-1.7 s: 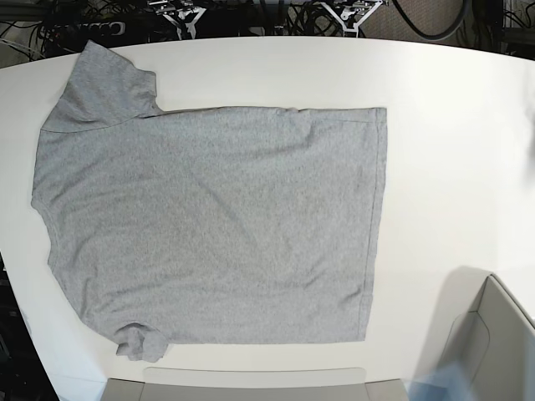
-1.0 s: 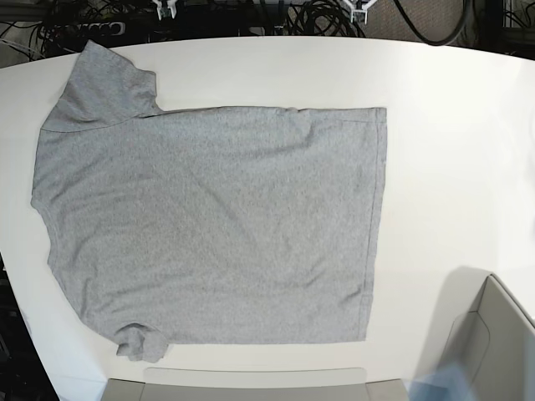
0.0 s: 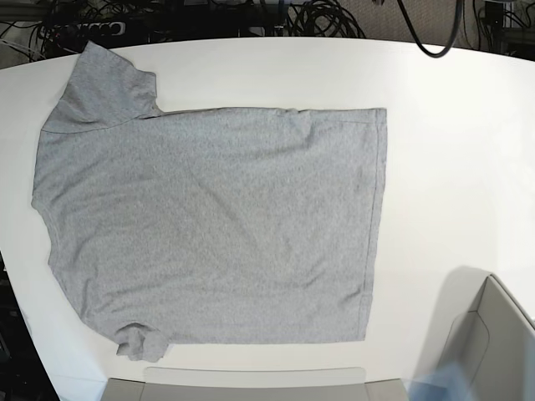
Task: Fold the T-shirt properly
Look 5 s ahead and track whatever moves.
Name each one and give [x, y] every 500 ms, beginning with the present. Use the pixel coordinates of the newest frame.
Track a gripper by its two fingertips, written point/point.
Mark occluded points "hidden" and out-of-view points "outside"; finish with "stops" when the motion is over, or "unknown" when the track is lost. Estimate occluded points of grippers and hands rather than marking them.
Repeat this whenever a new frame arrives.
grey T-shirt: [205, 218] [205, 218] [205, 218] [205, 218] [205, 218] [205, 218] [205, 218] [205, 218] [206, 214] [207, 208] [209, 205]
robot's left gripper: outside [400, 39]/[389, 38] [397, 48]/[385, 47] [396, 53]/[385, 52] [396, 54]/[385, 52] [391, 55]/[381, 54] [377, 95]/[358, 96] [395, 105]/[380, 108] [370, 108]/[355, 109] [369, 97]/[368, 97] [386, 101]/[385, 101]
robot's right gripper: outside [94, 46]/[78, 44] [69, 78]/[60, 71] [64, 93]/[52, 85] [71, 93]/[59, 86] [87, 95]/[73, 88] [89, 99]/[75, 93] [89, 99]/[74, 93] [88, 99]/[74, 93] [79, 88]/[78, 88] [51, 92]/[50, 91]

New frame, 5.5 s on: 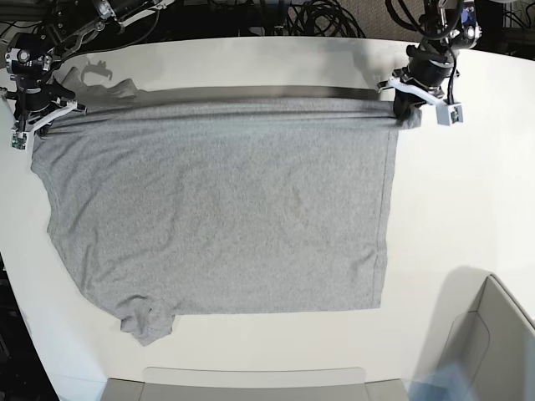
grey T-shirt: [211, 202] [213, 215] [214, 227] [218, 235] [218, 237] [218, 237] stops
robot's left gripper: [397, 110]/[396, 110] [399, 143]/[398, 144] [400, 169]/[399, 169] [394, 197]/[393, 197] [383, 205]/[382, 205] [383, 211]/[381, 212] [387, 209]/[375, 212] [379, 173]/[371, 174] [367, 165]/[362, 166] [382, 154]/[377, 155] [369, 179]/[362, 179]
robot's right gripper: [39, 127]/[38, 127] [46, 172]/[44, 172] [72, 201]/[71, 201] [67, 224]/[66, 224] [88, 231]/[86, 231] [84, 231]/[83, 231] [72, 238]/[51, 237] [97, 187]/[84, 186] [68, 176]/[57, 174] [54, 173]/[42, 171] [74, 222]/[61, 222]

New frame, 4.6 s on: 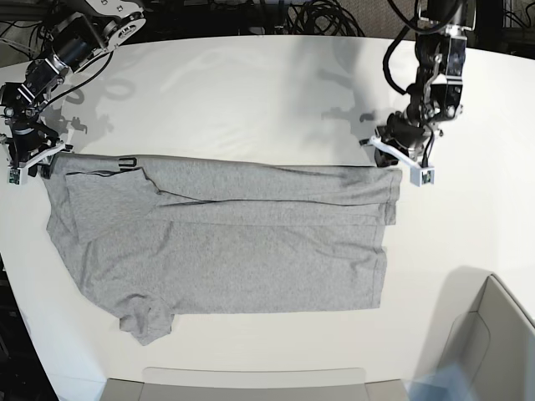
grey T-shirt: [214, 238] [214, 238] [212, 238] [217, 218] [221, 198] [235, 183] [254, 174] [259, 168] [259, 168] [260, 165] [261, 161]
robot's left gripper: [381, 146]/[374, 146] [367, 192]/[361, 193] [343, 204]/[342, 204] [368, 152]/[368, 152] [380, 104]/[380, 104] [410, 82]/[409, 82] [441, 79]/[441, 79] [444, 142]/[444, 142] [389, 189]/[389, 189] [394, 186]/[393, 186] [392, 185]/[391, 185]
robot's right gripper: [48, 174]/[37, 172] [87, 221]/[78, 221] [111, 206]/[111, 206] [99, 179]/[99, 179] [98, 151]/[98, 151] [135, 148]/[134, 148] [125, 140]/[125, 140] [82, 187]/[82, 187] [124, 221]/[124, 221] [132, 168]/[132, 168] [93, 210]/[71, 213]

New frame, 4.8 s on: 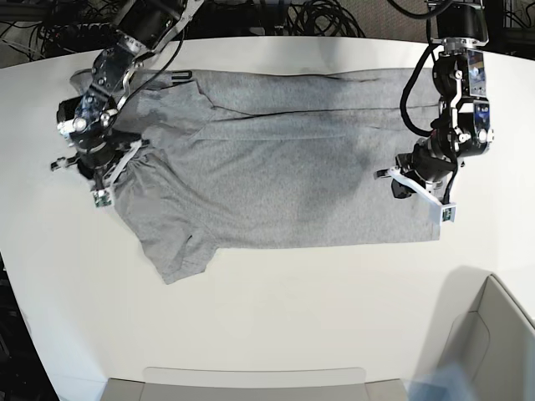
grey T-shirt: [261, 161] [261, 161] [261, 161] [261, 161] [261, 161] [261, 161] [260, 163] [258, 165] [256, 167] [255, 158] [254, 149]
robot's left gripper: [392, 185]/[391, 185] [390, 185]/[390, 185] [390, 185]/[389, 185] [404, 192]/[394, 194] [439, 226]/[424, 227] [433, 224]/[420, 224] [425, 223]/[424, 223] [423, 224]/[422, 224] [434, 230]/[433, 230] [428, 216]/[427, 216] [435, 183]/[434, 183]
robot's right gripper: [112, 179]/[106, 180] [121, 239]/[100, 245] [156, 254]/[138, 254] [170, 254]/[152, 253] [171, 253]/[153, 253] [170, 254]/[153, 254] [155, 275]/[154, 275] [139, 290]/[139, 290] [137, 286]/[136, 286] [120, 275]/[119, 276] [118, 239]/[117, 240]

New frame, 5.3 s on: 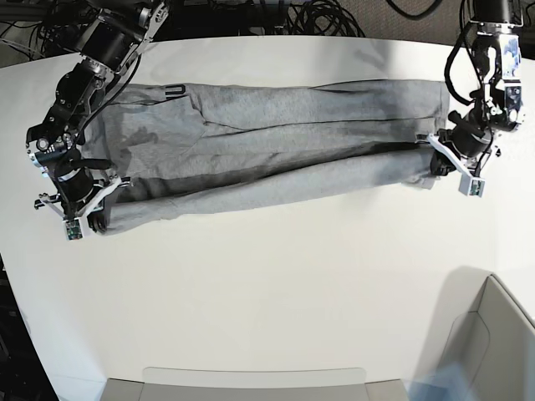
grey T-shirt: [254, 145] [254, 138] [254, 136] [254, 134] [254, 134] [253, 133] [253, 133] [253, 133] [252, 136] [285, 143] [290, 141]
robot's left gripper: [430, 167]/[429, 167] [440, 155]/[439, 155] [450, 140]/[449, 140] [446, 128]/[445, 128] [445, 113]/[444, 112] [447, 130]/[426, 123] [449, 125]/[426, 119] [441, 115]/[420, 106] [426, 116]/[421, 115] [464, 136]/[461, 136] [485, 146]/[483, 145]
robot's right gripper: [102, 227]/[102, 227] [99, 212]/[98, 212] [104, 191]/[103, 191] [97, 157]/[96, 158] [102, 140]/[101, 140] [111, 138]/[93, 140] [111, 137]/[93, 140] [111, 136]/[93, 138] [116, 137]/[98, 140] [118, 138]/[100, 142] [130, 139]/[113, 143]

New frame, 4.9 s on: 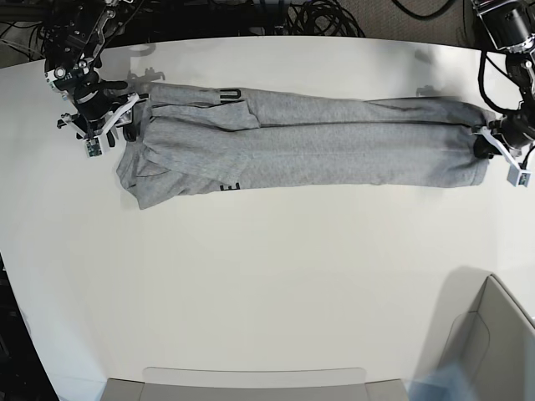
grey T-shirt: [293, 141] [279, 141] [268, 140] stops
robot's left gripper: [479, 144]/[476, 144] [446, 151]/[442, 149] [349, 147]/[346, 145] [334, 141]/[325, 140] [318, 169]/[308, 167] [331, 138]/[324, 137] [292, 155]/[285, 154] [287, 155]/[280, 154] [290, 147]/[283, 146] [290, 147]/[284, 146] [293, 141]/[286, 139]
robot's right gripper: [128, 139]/[110, 142] [134, 143]/[116, 147] [133, 143]/[115, 147] [133, 142]/[115, 146] [141, 143]/[123, 148] [139, 144]/[121, 149] [134, 162]/[115, 167] [125, 147]/[101, 150] [121, 134]/[103, 132] [172, 141]/[153, 142] [193, 136]/[189, 136]

